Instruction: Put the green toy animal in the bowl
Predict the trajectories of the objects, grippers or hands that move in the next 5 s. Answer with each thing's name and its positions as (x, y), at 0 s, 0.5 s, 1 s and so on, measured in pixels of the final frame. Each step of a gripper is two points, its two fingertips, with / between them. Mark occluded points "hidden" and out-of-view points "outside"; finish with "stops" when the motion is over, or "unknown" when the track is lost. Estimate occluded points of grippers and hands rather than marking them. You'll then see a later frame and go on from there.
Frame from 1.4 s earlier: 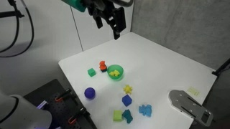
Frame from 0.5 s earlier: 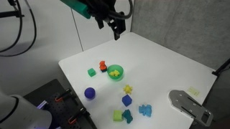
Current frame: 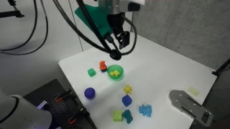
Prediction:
gripper: (120, 49)/(109, 37) (128, 68)/(119, 54) (134, 89)/(128, 73) (135, 107)/(129, 91) (131, 116)/(125, 100) (130, 117)/(124, 101) (126, 121)/(121, 106) (130, 123)/(124, 109) (132, 123)/(125, 110) (131, 123)/(124, 112) (130, 120)/(125, 113)

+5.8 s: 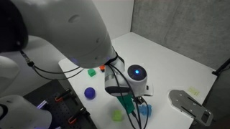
gripper: (135, 101)/(131, 95) (132, 83)/(127, 78) (120, 72)/(116, 68) (115, 71)/(111, 68) (119, 71)/(112, 65) (122, 66)/(116, 59) (125, 64)/(118, 55) (131, 59)/(122, 50) (130, 47)/(118, 38) (125, 41)/(113, 33) (110, 38)/(100, 30)

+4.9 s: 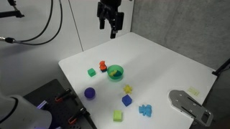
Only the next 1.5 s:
gripper: (112, 39)/(102, 30) (99, 34)/(89, 25) (90, 31)/(79, 21) (92, 36)/(80, 26)

